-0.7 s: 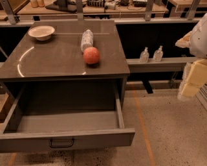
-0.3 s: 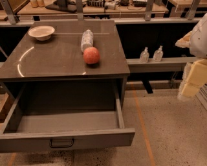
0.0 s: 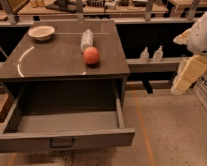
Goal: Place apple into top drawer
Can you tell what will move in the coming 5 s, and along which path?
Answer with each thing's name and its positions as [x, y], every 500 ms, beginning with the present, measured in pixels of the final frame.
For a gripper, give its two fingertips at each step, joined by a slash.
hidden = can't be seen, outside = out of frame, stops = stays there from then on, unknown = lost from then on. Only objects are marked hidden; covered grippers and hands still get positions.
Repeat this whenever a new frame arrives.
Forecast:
red apple: [92, 55] [92, 55] [92, 55] [92, 55] [92, 55] [91, 55] [91, 55] [91, 55] [88, 56] [84, 58] [86, 60]
robot gripper with yellow fingers: [175, 92]/[174, 41] [154, 81]/[162, 37] [143, 75]/[156, 35] [135, 72]/[150, 35] [122, 70]/[137, 38] [110, 68]/[126, 40] [99, 66]/[117, 42] [90, 65]/[108, 43] [84, 65]/[97, 48] [81, 64]/[86, 53] [83, 66]/[87, 55]

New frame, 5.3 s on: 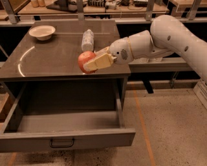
red apple: [88, 62] [86, 65] [76, 78] [66, 94] [62, 102] [62, 105] [64, 107] [66, 109] [66, 112] [65, 115] [64, 115]
robot gripper with yellow fingers: [85, 67]/[90, 56] [84, 71]/[88, 59] [74, 84]/[78, 72] [62, 102]/[68, 88] [58, 110]/[64, 95] [57, 113]/[63, 99] [60, 115]/[66, 101] [62, 117]/[67, 103] [63, 120]/[68, 106] [63, 122]/[68, 108] [66, 116]/[70, 106]

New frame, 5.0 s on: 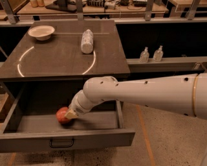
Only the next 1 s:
robot gripper with yellow fingers: [66, 116]/[70, 106] [69, 107]/[75, 96] [71, 99]/[79, 88]

